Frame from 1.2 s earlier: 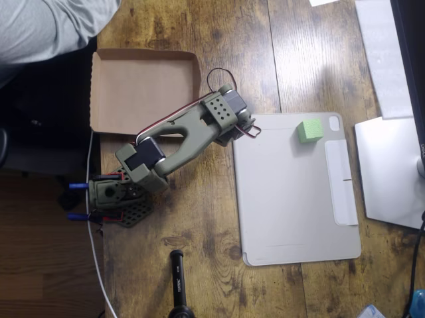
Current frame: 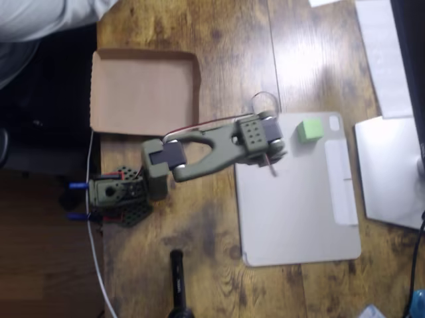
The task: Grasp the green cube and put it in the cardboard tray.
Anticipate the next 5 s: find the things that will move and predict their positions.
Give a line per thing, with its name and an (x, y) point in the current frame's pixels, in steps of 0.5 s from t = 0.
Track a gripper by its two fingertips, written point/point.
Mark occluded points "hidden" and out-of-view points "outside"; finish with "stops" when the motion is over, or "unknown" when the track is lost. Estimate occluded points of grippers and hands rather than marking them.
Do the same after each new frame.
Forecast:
green cube: (310, 131) (310, 131) (310, 131) (310, 131) (310, 131) (311, 131) (311, 131) (309, 132) (287, 114) (226, 98) (192, 101)
gripper: (235, 164)/(235, 164) (273, 132)/(273, 132) (279, 133)/(294, 128) (287, 142)/(307, 133) (292, 144)/(314, 133) (289, 141)/(311, 128) (291, 148)/(301, 142) (289, 149)/(295, 146) (269, 131)/(274, 127) (199, 102)/(203, 96) (169, 128)/(172, 123)

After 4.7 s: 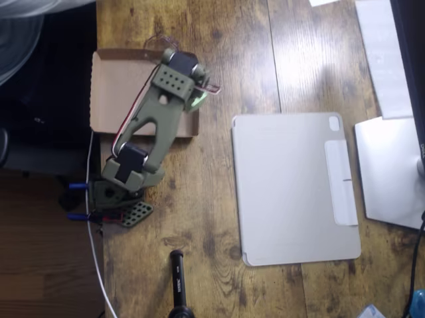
green cube: (194, 97) (191, 104) (187, 111) (185, 116) (187, 117) hidden (182, 119) stops
gripper: (178, 114)/(181, 109) (164, 128)/(167, 123) (170, 130)/(173, 125) (172, 132)/(177, 124) (175, 132)/(184, 118) (184, 136)/(192, 122) (203, 170)/(203, 170) (189, 176)/(189, 176) (187, 180)/(188, 180) stops

